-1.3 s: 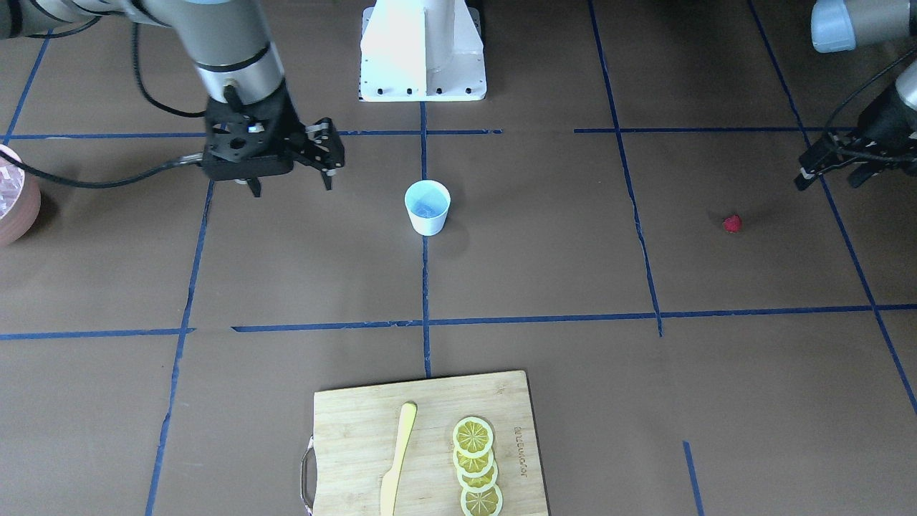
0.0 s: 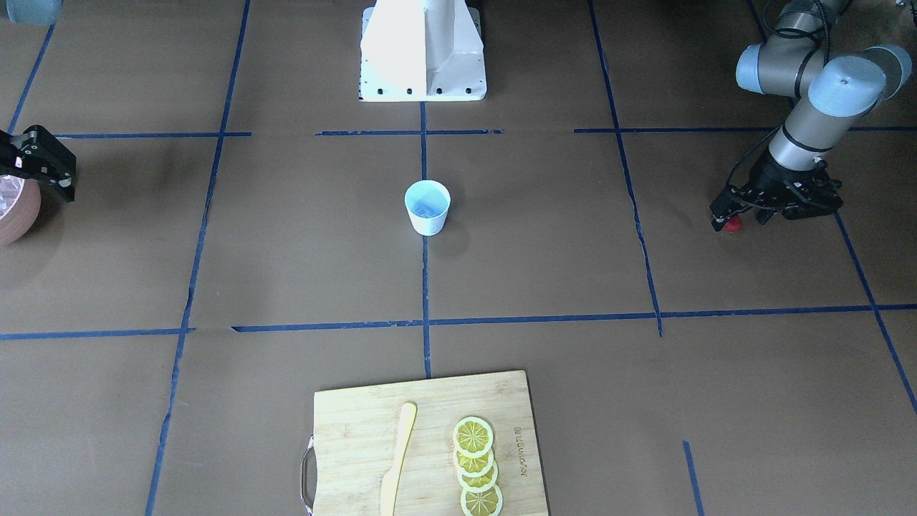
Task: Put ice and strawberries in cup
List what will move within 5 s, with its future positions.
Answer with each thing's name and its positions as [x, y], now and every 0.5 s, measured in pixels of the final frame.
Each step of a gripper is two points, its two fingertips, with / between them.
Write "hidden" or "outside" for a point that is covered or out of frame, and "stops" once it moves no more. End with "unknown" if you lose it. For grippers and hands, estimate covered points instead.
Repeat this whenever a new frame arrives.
red strawberry: [732, 224] [732, 224] [730, 223] [698, 211] [666, 200] hidden hidden hidden hidden [428, 204] [428, 204]
robot's left gripper: [757, 222]/[716, 228] [752, 224]/[716, 229] [742, 227]/[721, 230] [726, 215]/[712, 217] [631, 191]/[615, 196] [503, 159]/[486, 163] [445, 196]/[428, 199] [432, 207]/[416, 211] [436, 203]/[420, 206] [439, 192]/[419, 196] [454, 179]/[405, 188]
robot's right gripper: [66, 197]/outside [62, 197]/outside [59, 194]/outside [46, 192]/outside [21, 191]/outside outside outside stops

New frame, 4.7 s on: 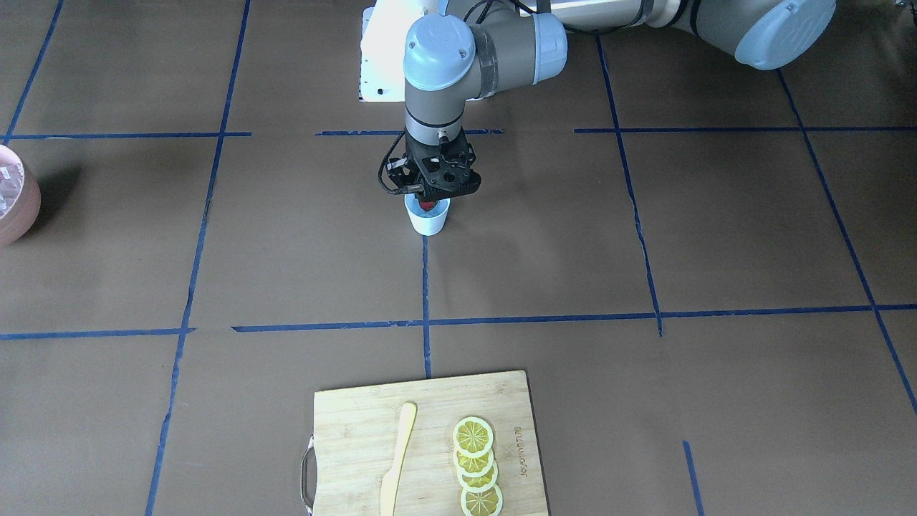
robot's left gripper: [444, 186]/[410, 192] [468, 179]/[417, 189] [562, 193]/[508, 197] [677, 210]/[618, 210] [821, 220]/[756, 215] outside/[868, 206] outside outside outside stops

